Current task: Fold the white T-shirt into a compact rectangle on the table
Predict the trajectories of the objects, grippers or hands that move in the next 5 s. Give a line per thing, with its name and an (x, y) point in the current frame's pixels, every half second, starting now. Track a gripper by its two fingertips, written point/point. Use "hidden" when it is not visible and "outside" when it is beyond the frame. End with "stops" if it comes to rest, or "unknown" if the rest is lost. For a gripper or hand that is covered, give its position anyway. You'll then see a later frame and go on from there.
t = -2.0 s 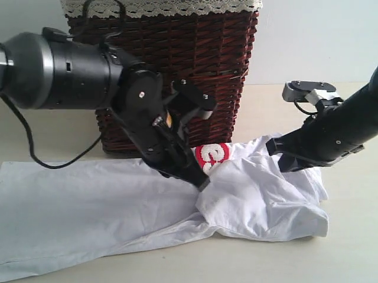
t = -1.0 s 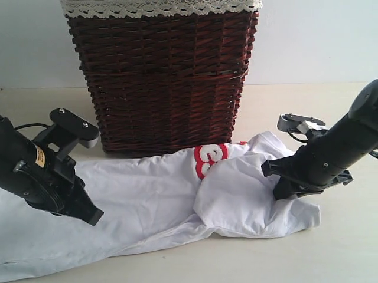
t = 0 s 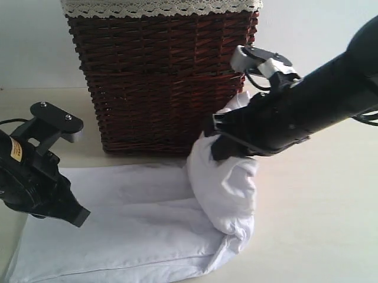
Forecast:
white T-shirt with red lettering: (145, 215) (133, 220) (122, 224) (111, 229) (110, 228) (108, 226) (107, 225) (107, 226) (136, 222) (166, 221) (174, 223)
robot's left gripper: (67, 203)/(72, 208) (44, 213)/(50, 218) (32, 219)/(38, 224) (16, 208)/(54, 228) (60, 231)/(66, 233) (50, 181)/(54, 184) (67, 188)/(67, 188) (41, 216)/(58, 221) (60, 214)/(84, 219) (96, 202)/(119, 211) (104, 152)/(123, 158)
robot's right gripper: (218, 153)/(225, 153) (73, 189)/(96, 184) (111, 184)/(144, 169) (163, 191)/(195, 171) (168, 188)/(200, 168) (195, 214)/(225, 195) (155, 193)/(163, 190) (172, 221)/(172, 221) (200, 216)/(200, 216) (236, 221)/(236, 220) (259, 175)/(262, 174)

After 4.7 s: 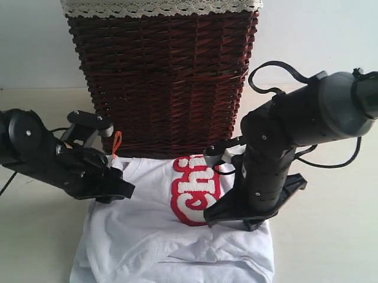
robot's left gripper: (103, 186)/(127, 195) (99, 145)/(100, 146) (33, 142)/(34, 142) (1, 145)/(2, 146) outside outside outside outside stops
robot's right gripper: (250, 223)/(250, 223) (270, 149)/(273, 147) (317, 127)/(321, 126) (358, 113)/(363, 111) (359, 114)/(364, 112) (359, 114)/(364, 112) (359, 114)/(364, 112) (359, 114)/(364, 112) (359, 114)/(364, 112) outside outside

